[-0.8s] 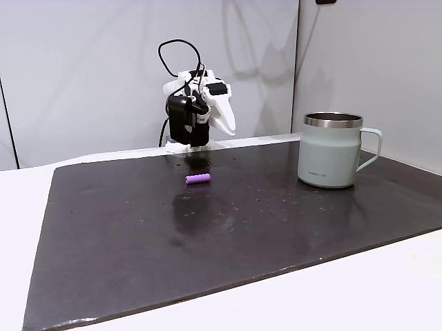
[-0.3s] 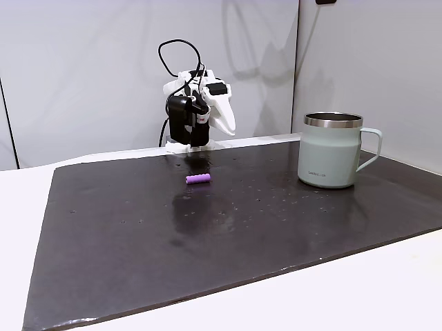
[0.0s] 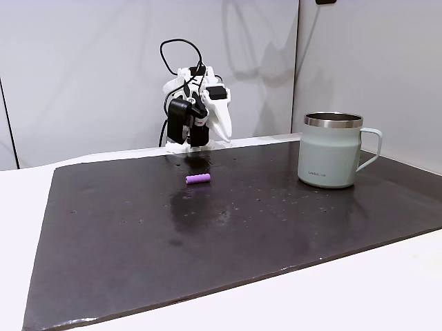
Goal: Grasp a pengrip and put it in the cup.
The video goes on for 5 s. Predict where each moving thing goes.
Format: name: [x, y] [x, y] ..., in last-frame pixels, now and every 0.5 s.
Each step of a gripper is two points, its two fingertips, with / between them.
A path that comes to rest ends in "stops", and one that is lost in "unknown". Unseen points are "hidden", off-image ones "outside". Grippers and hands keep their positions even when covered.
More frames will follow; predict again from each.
purple pen grip: [198, 179] [198, 179] [198, 179] [198, 179] [198, 179] [198, 179] [199, 166] [214, 140] [251, 108] [288, 76] hidden
white robot gripper: [229, 139]/[228, 141] [207, 110]/[204, 112] [202, 124]/[197, 124] [198, 147]/[192, 143] [197, 176]/[192, 168] [197, 185]/[194, 178] [197, 170]/[195, 166] [212, 141]/[210, 140] [249, 108]/[246, 109] [287, 74]/[282, 77] [312, 66]/[297, 76]

